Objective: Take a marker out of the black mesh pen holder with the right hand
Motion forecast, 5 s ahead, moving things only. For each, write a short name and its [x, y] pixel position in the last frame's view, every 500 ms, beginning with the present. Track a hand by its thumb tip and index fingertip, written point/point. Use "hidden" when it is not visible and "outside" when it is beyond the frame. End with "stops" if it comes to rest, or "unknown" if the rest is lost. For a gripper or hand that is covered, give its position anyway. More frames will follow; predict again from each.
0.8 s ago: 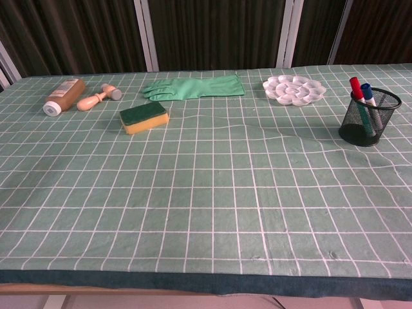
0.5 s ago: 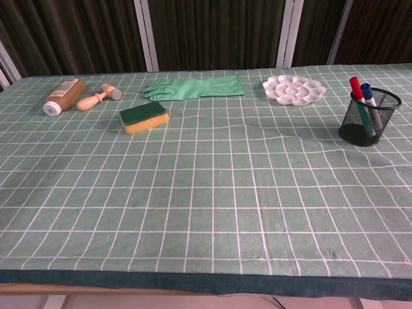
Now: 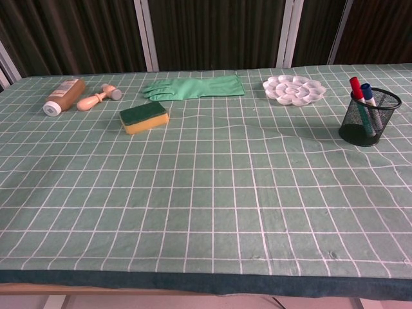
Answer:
white marker with blue cap: [372, 107] [372, 107] [372, 107] [371, 107] [372, 107] [382, 86] [378, 48] [348, 67] [325, 114] [313, 131] [308, 130]
right robot hand: outside outside [373, 97]/[366, 82] [364, 98]/[360, 86] [367, 98]/[363, 86] [379, 74]/[376, 61] [385, 27]/[381, 21] [350, 50]/[344, 47] [314, 105]/[308, 101] [314, 130]/[302, 92] outside

